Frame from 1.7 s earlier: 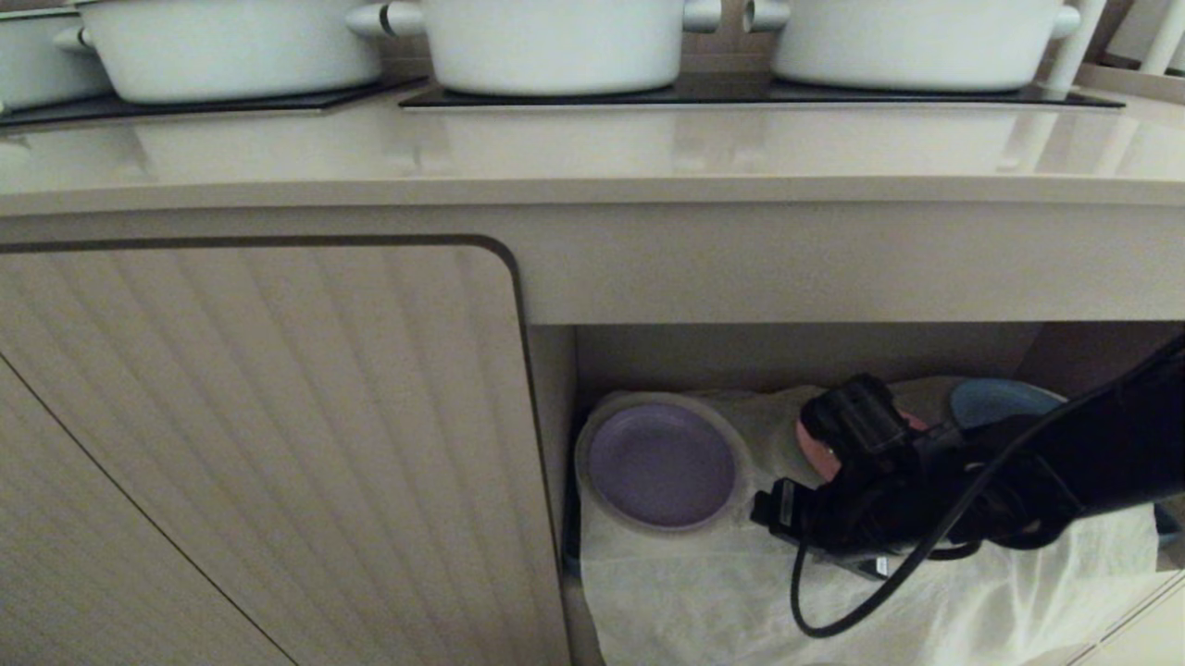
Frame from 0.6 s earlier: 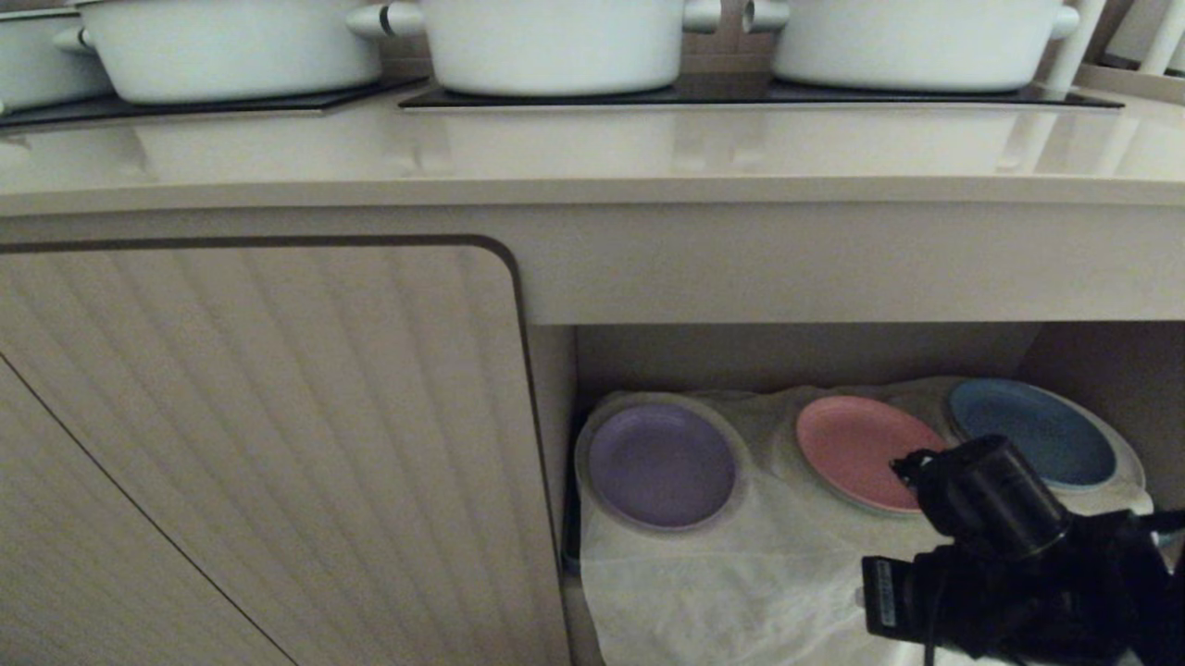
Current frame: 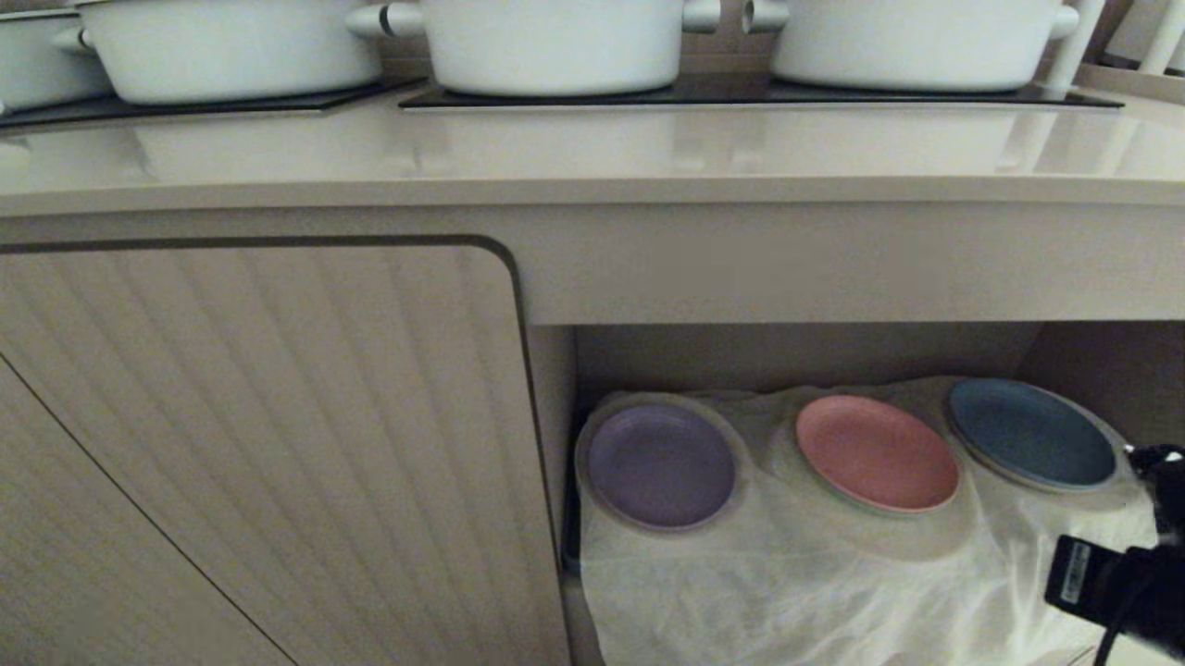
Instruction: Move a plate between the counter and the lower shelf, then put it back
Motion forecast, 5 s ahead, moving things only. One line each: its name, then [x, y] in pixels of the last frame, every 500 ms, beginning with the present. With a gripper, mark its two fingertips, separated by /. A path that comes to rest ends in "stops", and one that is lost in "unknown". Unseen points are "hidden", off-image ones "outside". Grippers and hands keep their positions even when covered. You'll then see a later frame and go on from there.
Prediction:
robot's right gripper: [1059, 580]/[1064, 581] [1180, 603]/outside outside outside outside outside outside outside outside outside outside

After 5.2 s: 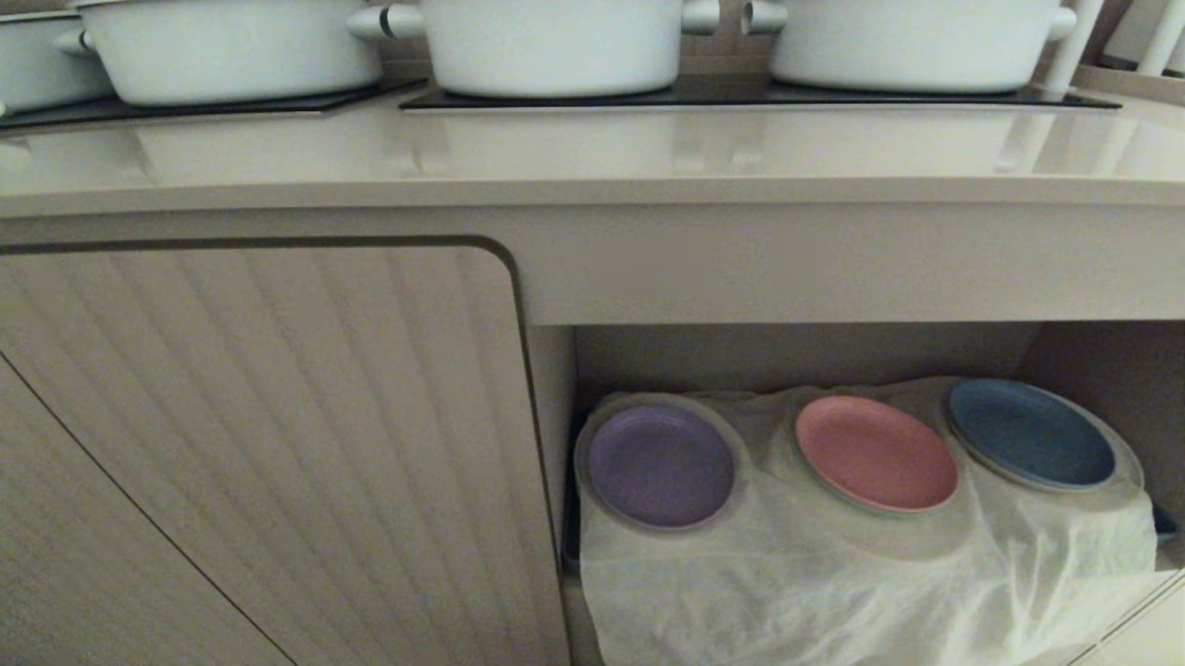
robot's right gripper: outside outside [890, 574]/[890, 572] [838, 519]/[839, 518] [801, 523]/[803, 521] [767, 510]/[782, 506] [730, 500]/[770, 495] [710, 493]/[762, 498] [696, 496]/[754, 504] [686, 483]/[745, 493] [682, 475]/[742, 486]

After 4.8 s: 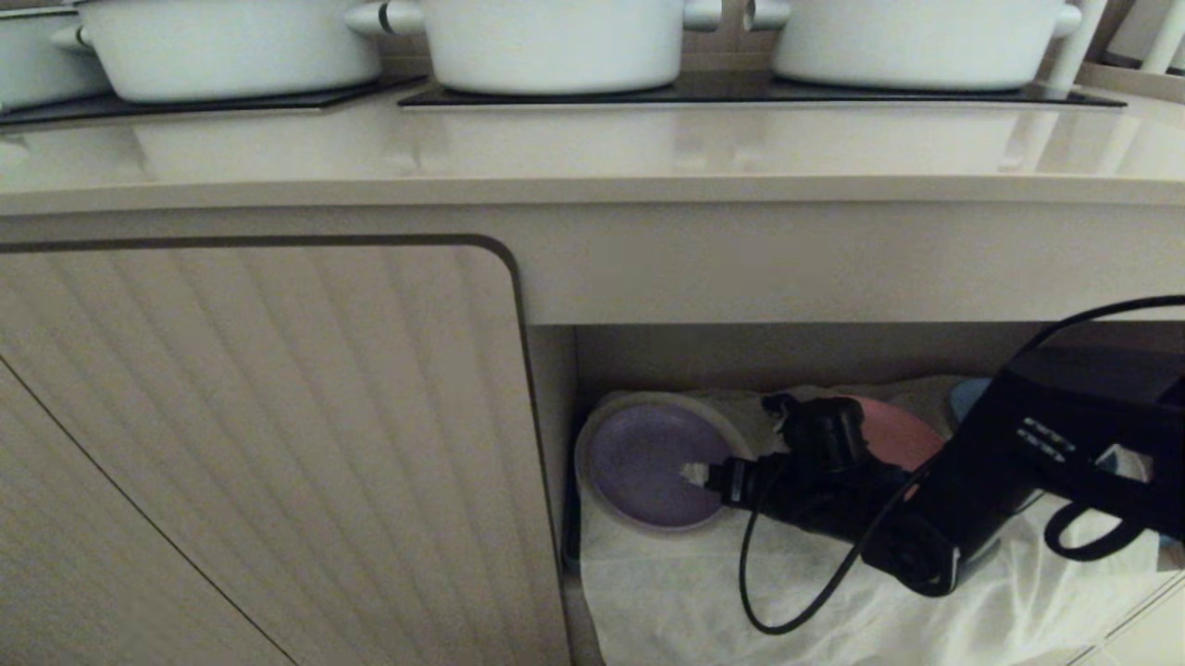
purple plate: [661, 464] [661, 464] [661, 464] [661, 464] [660, 464] [656, 464] [649, 466] [653, 479] [658, 491] [666, 507] [685, 527]
robot's right gripper: [684, 474]/[744, 485] [678, 478]/[739, 488] [676, 482]/[738, 492] [677, 486]/[739, 495] [687, 492]/[733, 499] [710, 494]/[715, 495] [713, 499]/[718, 500] [719, 499]/[724, 500] [726, 494]/[730, 495] [738, 500]/[742, 501] [759, 518]/[763, 519]

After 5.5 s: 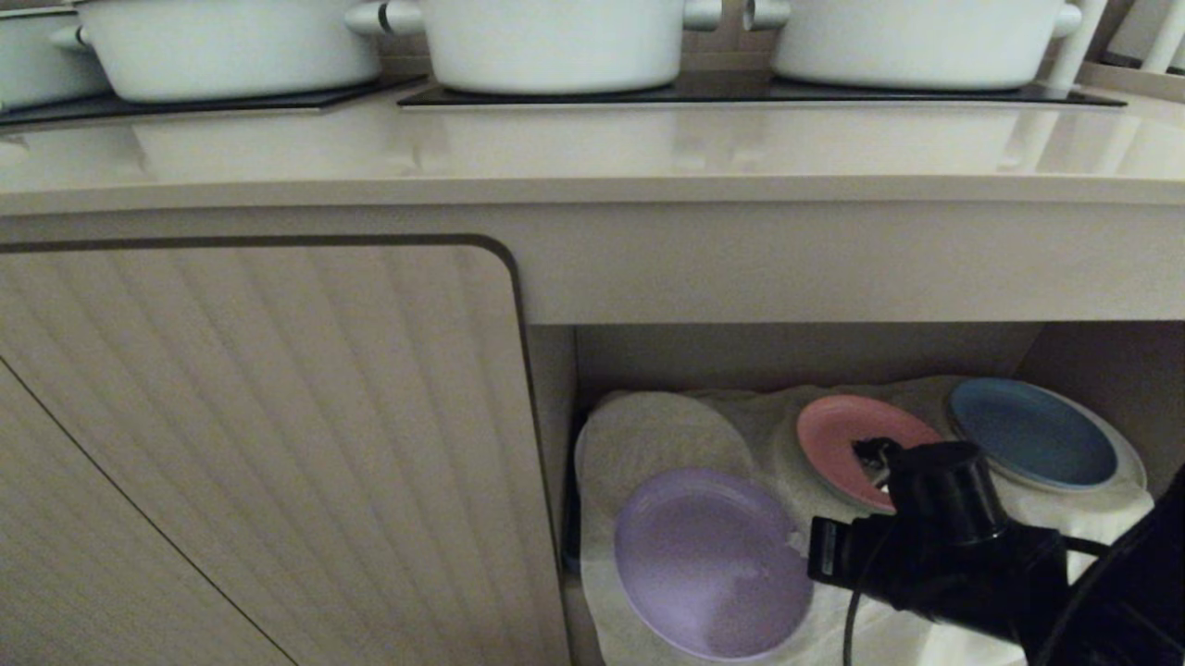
purple plate: [715, 564] [750, 584] [800, 629] [838, 664] [846, 664] [854, 664] stops
robot's right gripper: [794, 546]/[798, 547] [832, 563]/[837, 564] [893, 614]/[898, 615] outside outside [964, 657]/[969, 657] outside stops

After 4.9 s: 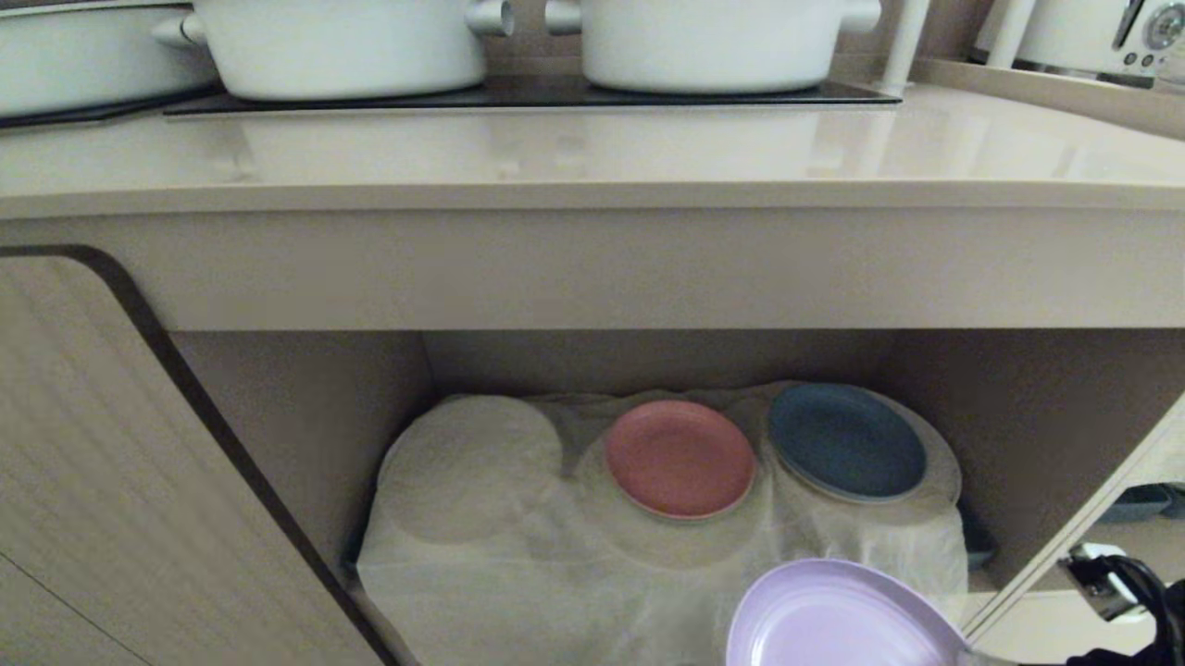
robot's right gripper: outside outside outside [960, 654]/[965, 654] [960, 649]/[965, 649] stops

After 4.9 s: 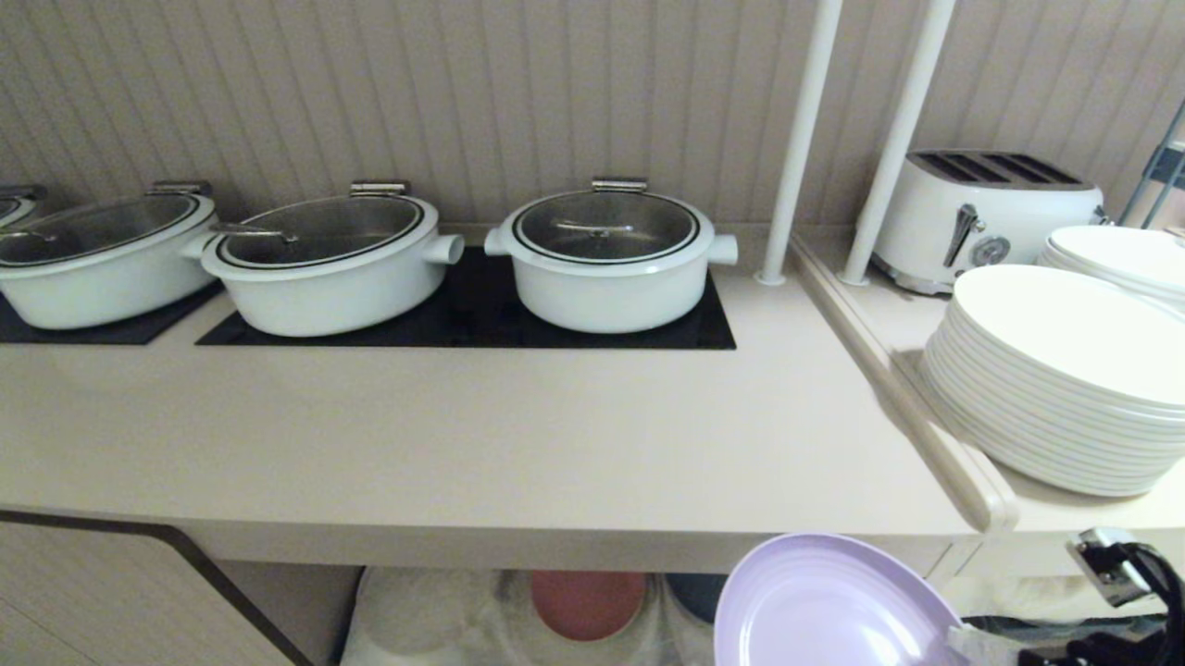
purple plate: [844, 657] [844, 658] [841, 646] [835, 626] [813, 583] [764, 520] [741, 463] [736, 418] [744, 411] [744, 419] [754, 453]
robot's right gripper: [954, 645]/[959, 645] [954, 645]/[959, 645] [951, 634]/[956, 634] [938, 610]/[942, 610] [908, 559]/[912, 560] [852, 498]/[857, 498] [801, 441]/[805, 443] [813, 415]/[817, 416] [817, 412]/[821, 413] [821, 418]/[825, 419] [832, 450]/[836, 451]

